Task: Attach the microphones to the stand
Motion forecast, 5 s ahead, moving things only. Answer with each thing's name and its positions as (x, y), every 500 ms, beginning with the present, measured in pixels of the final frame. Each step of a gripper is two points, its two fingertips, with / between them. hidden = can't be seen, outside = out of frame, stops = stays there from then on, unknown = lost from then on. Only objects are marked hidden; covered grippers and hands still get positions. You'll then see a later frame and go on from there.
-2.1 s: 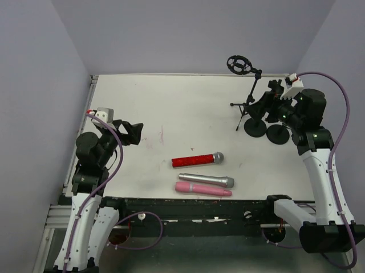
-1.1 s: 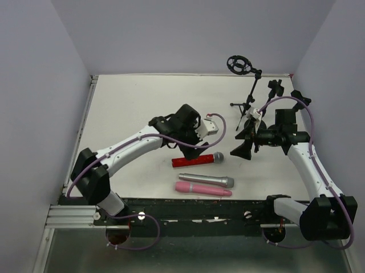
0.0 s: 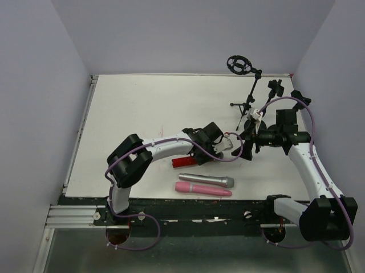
red glitter microphone: (198, 160) (195, 157) (190, 152) (169, 106) (149, 126) stops
black tripod stand with ring mount: (246, 91) (246, 91) (246, 91) (246, 91) (246, 91) (246, 91) (246, 91) (246, 91) (244, 91) (225, 98) (198, 112)
robot's left gripper: (201, 155)/(204, 163) (201, 156)/(204, 165) (193, 148)/(197, 154) (170, 100)/(178, 106) (150, 120)/(158, 126) (149, 118)/(157, 124) (150, 118)/(159, 124) (151, 118)/(159, 124) (151, 118)/(160, 125) (151, 118)/(160, 125) (149, 117)/(157, 124)
robot's right gripper: (231, 153)/(237, 138) (232, 153)/(237, 138) (232, 153)/(237, 138) (232, 149)/(236, 132) (239, 87)/(253, 68) (259, 79)/(275, 66) (251, 84)/(263, 70) (245, 83)/(253, 70) (246, 80)/(250, 73) (234, 82)/(238, 75) (193, 101)/(194, 93)

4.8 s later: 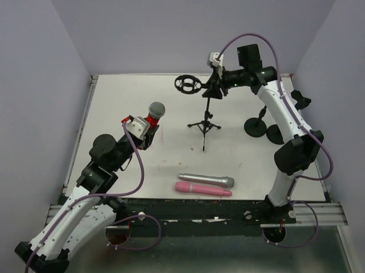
red glitter microphone: (149, 125) (148, 124) (146, 118) (149, 103) (177, 72) (181, 74) (183, 77) (180, 79) (181, 80) (182, 81) (177, 84)
black tripod stand with ring mount: (200, 109) (194, 118) (193, 123) (192, 125) stops
robot's left gripper: (150, 118)/(159, 125) (147, 116)/(156, 123) (146, 116)/(155, 122) (148, 97)/(157, 104) (178, 64)/(187, 71) (185, 63)/(193, 69) (184, 70)/(192, 76) (181, 72)/(189, 78) (182, 73)/(189, 80) (184, 73)/(191, 80) (178, 77)/(185, 84)
robot's right gripper: (202, 95)/(204, 87) (196, 107)/(196, 99) (198, 120)/(197, 104) (207, 126)/(210, 107) (209, 139)/(211, 121) stops

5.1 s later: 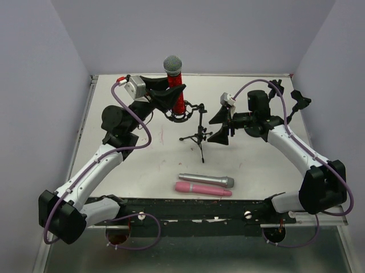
red glitter microphone: (176, 85) (176, 82) (181, 88) (180, 94) (181, 97) (180, 99) (180, 102) (179, 105) stops
robot's left gripper: (178, 77)/(185, 84) (178, 75)/(185, 82) (183, 82)/(190, 89) (183, 88)/(189, 94) (180, 89)/(191, 98) (178, 83)/(191, 93) (183, 87)/(189, 93) (182, 97)/(188, 103) (173, 91)/(188, 104) (150, 110)/(168, 122) (140, 139)/(156, 146)
robot's right gripper: (208, 139)/(209, 123) (208, 139)/(209, 123) (208, 139)/(209, 123) (208, 140)/(209, 124) (208, 141)/(209, 125) (208, 141)/(209, 126) (208, 142)/(209, 126) (208, 142)/(209, 126) (208, 143)/(209, 127) (208, 141)/(208, 124) (199, 123)/(199, 112)

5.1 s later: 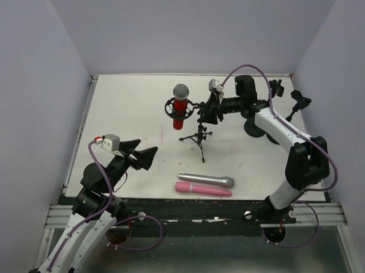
red glitter microphone: (180, 106) (167, 90) (149, 68) (146, 73) (145, 80) (145, 80) (145, 80) (145, 80) (141, 78) (118, 70) (85, 70)
black tripod stand with ring mount: (192, 125) (182, 115) (166, 94) (163, 98) (163, 102) (163, 102) (163, 102) (163, 102) (159, 101) (135, 96) (108, 97)
robot's left gripper: (140, 140)/(156, 146) (142, 140)/(158, 146) (144, 140)/(160, 146) (144, 139)/(160, 145) (145, 139)/(160, 145) (148, 130)/(164, 135) (158, 110)/(171, 113) (165, 94)/(176, 96) (171, 91)/(171, 91) (139, 85)/(139, 85) (115, 84)/(115, 84)
robot's right gripper: (197, 121)/(197, 114) (184, 107)/(184, 106) (164, 89)/(164, 88) (163, 94)/(165, 92) (162, 99)/(169, 90) (176, 110)/(185, 96) (204, 136)/(208, 120) (205, 136)/(208, 119) (205, 137)/(208, 119) (205, 137)/(208, 120) (205, 139)/(207, 123)

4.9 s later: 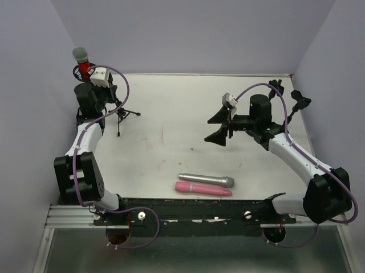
black round-base stand with clip: (263, 111) (263, 111) (263, 111) (263, 111) (263, 111) (263, 111) (263, 111) (263, 111) (263, 111) (259, 110) (254, 108)
robot's left gripper: (115, 84)/(115, 84) (113, 84)/(115, 85) (108, 81)/(119, 83) (106, 84)/(119, 86) (100, 94)/(115, 94) (105, 104)/(124, 104) (137, 127)/(154, 133) stops
robot's right gripper: (205, 139)/(207, 122) (205, 138)/(208, 122) (205, 138)/(208, 122) (206, 139)/(208, 122) (206, 139)/(208, 122) (210, 141)/(211, 123) (231, 119)/(246, 108) (257, 114)/(277, 115) (254, 116)/(274, 112) (254, 110)/(270, 105) (260, 100)/(263, 99)

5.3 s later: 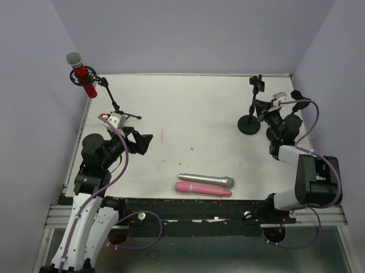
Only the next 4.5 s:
black round-base stand with clip: (252, 107) (253, 108) (254, 108) (253, 108) (231, 112) (194, 124) (188, 130) stops
robot's right gripper: (254, 100)/(255, 100) (250, 101)/(255, 99) (253, 101)/(261, 98) (252, 98)/(256, 96) (239, 101)/(240, 100) (183, 120)/(183, 119) (182, 131)/(182, 121) (194, 133)/(198, 115) (215, 161)/(215, 142) (219, 183)/(214, 164)

